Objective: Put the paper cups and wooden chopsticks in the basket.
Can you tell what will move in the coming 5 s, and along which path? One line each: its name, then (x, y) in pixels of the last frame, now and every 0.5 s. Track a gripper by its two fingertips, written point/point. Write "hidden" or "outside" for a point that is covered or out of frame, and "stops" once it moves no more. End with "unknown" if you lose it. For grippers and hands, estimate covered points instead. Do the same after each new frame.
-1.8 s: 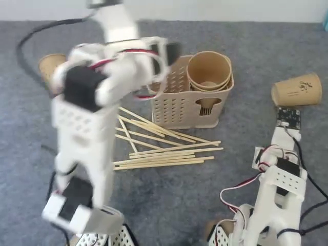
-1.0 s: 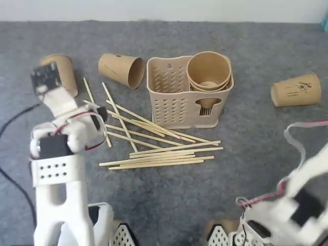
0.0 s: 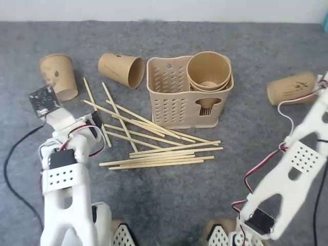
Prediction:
brown paper cup: (292, 89) (252, 78) (231, 66) (224, 50) (219, 47) (218, 47) (216, 47) (213, 47) stops
right gripper: (313, 85)/(322, 88) (269, 77)/(277, 79) (243, 69)/(248, 69) (235, 55)/(240, 55) (238, 53)/(245, 53) (239, 54)/(246, 55) (230, 53)/(237, 56) (226, 52)/(234, 56) (226, 52)/(234, 55) (221, 53)/(229, 57) (225, 53)/(232, 56)

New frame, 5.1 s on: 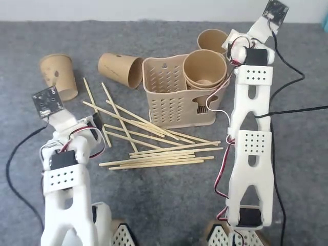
brown paper cup: (213, 47) (213, 47) (217, 49) (223, 54) (249, 48) (261, 22) (236, 30) (215, 49) (209, 56) (205, 64) (205, 68)
left gripper: (90, 119)/(98, 114) (90, 119)/(98, 114) (90, 119)/(98, 114) (90, 119)/(98, 114) (90, 119)/(98, 114) (90, 119)/(98, 114) (90, 119)/(98, 114) (90, 119)/(98, 114) (90, 119)/(98, 114) (89, 118)/(98, 113) (94, 110)/(105, 106)
right gripper: (226, 53)/(234, 56) (225, 50)/(233, 55) (224, 56)/(230, 59) (231, 59)/(236, 61) (258, 52)/(263, 55) (271, 30)/(276, 34) (248, 42)/(252, 45) (228, 59)/(233, 61) (224, 61)/(230, 63) (234, 71)/(241, 73) (255, 99)/(264, 101)

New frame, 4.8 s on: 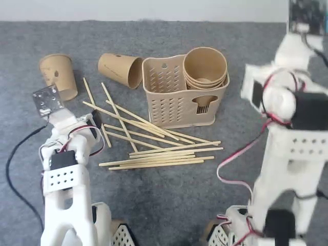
brown paper cup: (122, 70) (122, 70) (122, 70) (124, 68) (128, 65) (119, 52) (120, 31) (163, 35) (197, 47) (207, 62) (206, 66)
left gripper: (89, 118)/(97, 112) (101, 99)/(115, 96) (114, 84)/(129, 84) (120, 78)/(129, 78) (115, 74)/(120, 73) (102, 59)/(106, 57) (98, 43)/(103, 39) (135, 43)/(140, 40) (174, 45)/(179, 44) (187, 51)/(198, 50) (99, 22)/(117, 14)
right gripper: (252, 85)/(261, 87) (259, 121)/(268, 123) (263, 143)/(272, 146) stops

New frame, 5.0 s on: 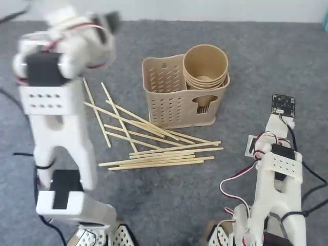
brown paper cup: hidden hidden (58, 76) (63, 88) (64, 103) (61, 125) (54, 141) (48, 154) (48, 160) (47, 155) (31, 123)
left gripper: (99, 22)/(117, 14) (73, 36)/(88, 29) (47, 50)/(59, 45) (56, 68)/(67, 66) (58, 85)/(69, 84) (59, 106)/(69, 107) (46, 124)/(56, 126) (30, 142)/(40, 144) (39, 152)/(54, 154) (54, 152)/(72, 157) (46, 123)/(57, 125)

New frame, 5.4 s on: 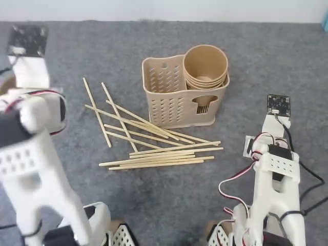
brown paper cup: (18, 96) (116, 48) (183, 24) (196, 38) (194, 40) (193, 40) (195, 44) (197, 47) (199, 50) (201, 53) (206, 63)
left gripper: (40, 99)/(45, 100) (128, 48)/(134, 47) (195, 23)/(200, 22) (213, 43)/(218, 44) (213, 51)/(218, 53) (210, 53)/(215, 56) (209, 60)/(213, 63) (208, 61)/(215, 68) (206, 61)/(218, 72) (205, 60)/(221, 77) (174, 51)/(195, 69)

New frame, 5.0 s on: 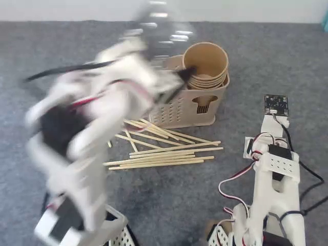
wooden chopstick: (175, 148) (175, 148) (175, 148) (175, 148) (171, 136) (162, 104) (152, 72) (169, 43) (183, 45) (168, 62) (152, 71)
wooden chopstick: (176, 153) (176, 153) (176, 153) (176, 153) (172, 139) (162, 104) (151, 70) (169, 40) (185, 42) (173, 70) (160, 91)
left gripper: (174, 51)/(195, 69) (68, 100)/(97, 101) (59, 139)/(73, 135) (43, 148)/(55, 142) (34, 153)/(44, 147) stops
right gripper: (260, 145)/(269, 146) (241, 153)/(253, 152) (193, 175)/(200, 163) (165, 165)/(171, 153) (148, 145)/(153, 135) (147, 110)/(152, 102) (145, 75)/(152, 70) (168, 34)/(176, 34) (182, 31)/(191, 32) (180, 56)/(193, 54) (180, 70)/(197, 67)

